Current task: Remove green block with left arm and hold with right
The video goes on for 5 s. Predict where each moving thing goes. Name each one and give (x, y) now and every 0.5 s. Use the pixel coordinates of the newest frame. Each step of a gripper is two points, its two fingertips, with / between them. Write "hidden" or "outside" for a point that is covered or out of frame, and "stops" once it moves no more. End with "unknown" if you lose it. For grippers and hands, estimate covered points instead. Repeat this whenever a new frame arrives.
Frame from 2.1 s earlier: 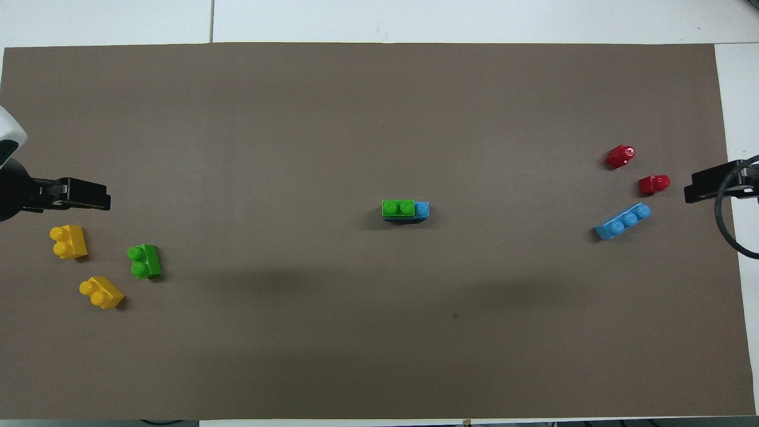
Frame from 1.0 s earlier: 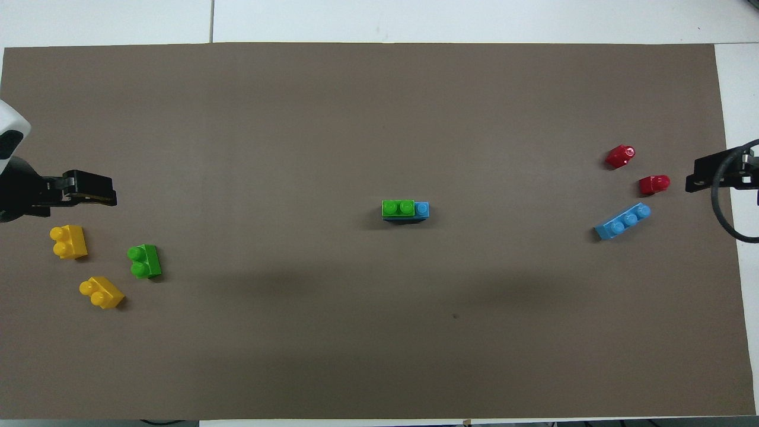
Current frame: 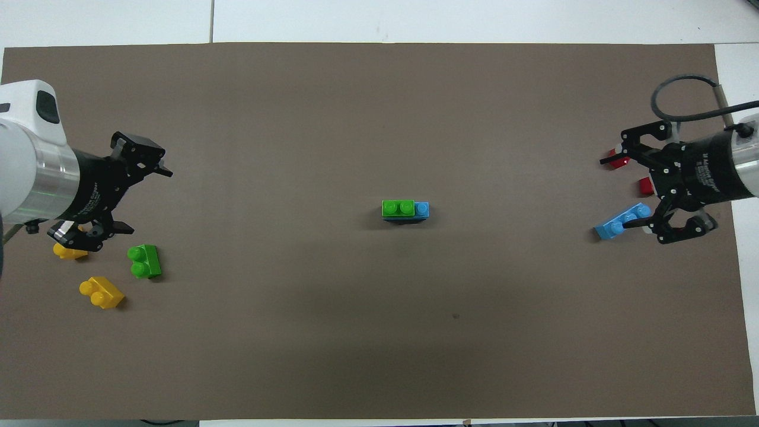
robot's left gripper: (163, 171)/(128, 224) (223, 172)/(209, 232) (273, 193)/(268, 252) (324, 200)/(326, 253) (348, 192)/(354, 242) (366, 189)/(373, 236) (379, 187)/(388, 231) (386, 188)/(396, 231) (385, 184)/(396, 226) stops
robot's right gripper: (625, 221)/(604, 163) (560, 219)/(549, 163) (507, 220)/(499, 169) (485, 218)/(479, 170) (463, 220)/(459, 173) (455, 224)/(452, 179) (441, 225)/(439, 182) (429, 225)/(428, 184) (423, 226)/(423, 185) (420, 224)/(420, 186) (419, 218)/(418, 192)

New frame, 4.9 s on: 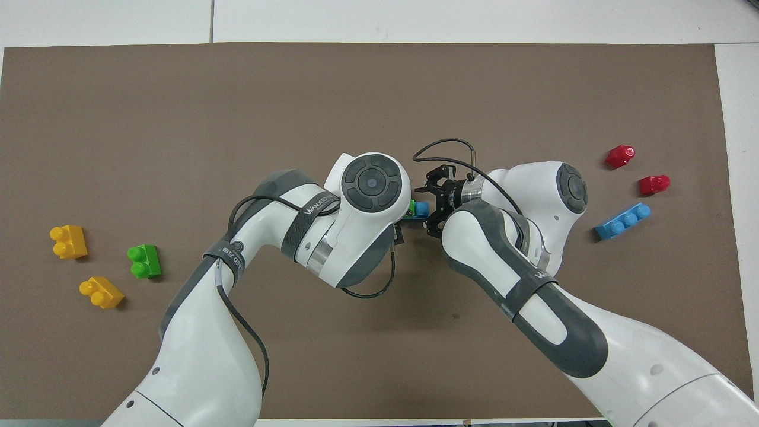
green block: (400, 208) (401, 203) hidden hidden hidden hidden hidden (344, 203) (325, 203) (285, 201) (241, 195)
long blue block: (406, 210) (406, 204) (407, 202) (405, 201) (404, 200) (404, 200) (404, 200) (411, 194) (445, 180) (497, 175) (547, 180)
robot's left gripper: (381, 184)/(393, 225) (381, 184)/(394, 226) (385, 185)/(396, 226) (388, 189)/(398, 223) (389, 191)/(393, 208) (388, 191)/(393, 207) (374, 186)/(379, 204) (352, 186)/(354, 204) (319, 192)/(315, 208) (281, 189)/(273, 204) (240, 182)/(231, 196)
robot's right gripper: (419, 220)/(419, 190) (419, 210)/(419, 195) (420, 208)/(420, 193) (417, 208)/(417, 193) (417, 207)/(417, 192) (417, 207)/(417, 192) (417, 207)/(417, 192) (420, 204)/(420, 189) (456, 185)/(455, 169) (512, 177)/(510, 161) (564, 184)/(561, 169)

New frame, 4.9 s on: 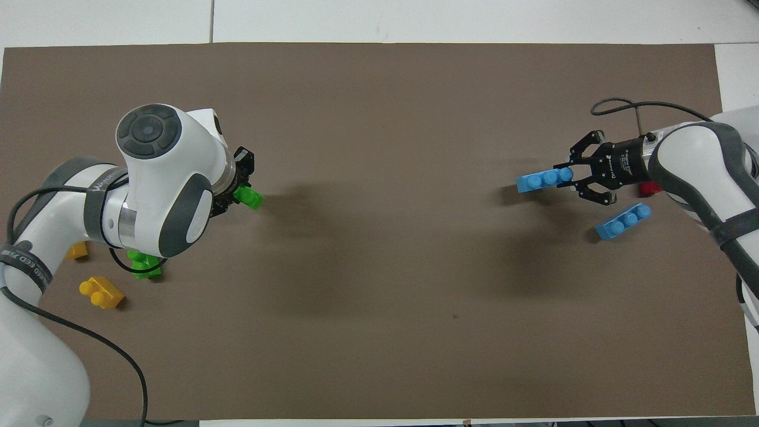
green block: (247, 196) (206, 193) (171, 198) (163, 194) (155, 190) stops
long blue block: (544, 179) (562, 185) (585, 191) (582, 193) stops
robot's left gripper: (245, 183)/(236, 197) (205, 180)/(193, 193) (171, 185)/(159, 196) (160, 180)/(148, 191) (155, 177)/(143, 187) (162, 174)/(142, 190) (159, 156)/(126, 182) (138, 137)/(95, 160) (116, 147)/(62, 157) (91, 166)/(30, 173) (82, 187)/(18, 194)
robot's right gripper: (558, 183)/(554, 167) (577, 188)/(574, 173) (599, 195)/(596, 179) (599, 197)/(596, 182) (594, 198)/(591, 183) (594, 198)/(591, 183) (593, 201)/(586, 168) (618, 194)/(604, 152) (662, 173)/(633, 132) (691, 172)/(642, 142) (730, 174)/(665, 161)

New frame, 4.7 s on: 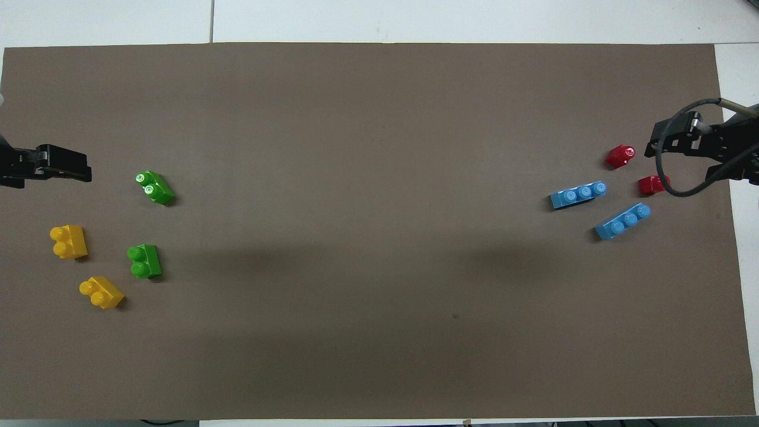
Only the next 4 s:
robot's left gripper: (82, 174)/(18, 180) (86, 190)/(22, 196) stops
robot's right gripper: (710, 173)/(652, 151) (733, 176)/(667, 170) (744, 178)/(677, 181) (754, 180)/(688, 182) stops

